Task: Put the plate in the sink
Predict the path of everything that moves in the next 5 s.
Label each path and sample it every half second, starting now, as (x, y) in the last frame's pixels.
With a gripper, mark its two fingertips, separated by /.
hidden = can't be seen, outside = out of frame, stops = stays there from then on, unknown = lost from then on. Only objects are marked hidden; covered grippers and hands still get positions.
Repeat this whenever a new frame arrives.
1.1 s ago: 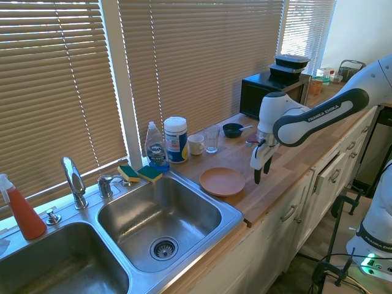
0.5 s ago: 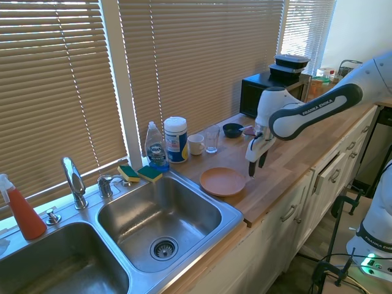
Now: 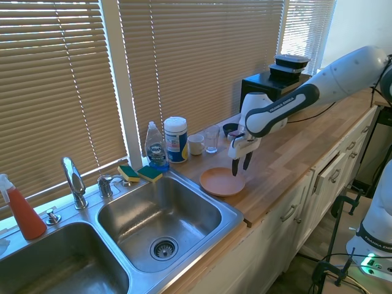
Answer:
orange plate: (222, 182) (222, 182) (222, 183) (220, 183) (219, 184) (219, 183) (202, 188) (174, 212) (167, 236) (169, 243) (170, 248)
gripper: (242, 169)/(232, 175) (234, 172)/(224, 176) (234, 174)/(226, 177) (233, 176)/(230, 177) (233, 176)/(233, 176) (231, 171)/(231, 171) (213, 173)/(213, 173) (185, 192)/(185, 192) (179, 215)/(179, 215) (178, 218)/(177, 219) (176, 200)/(170, 205)

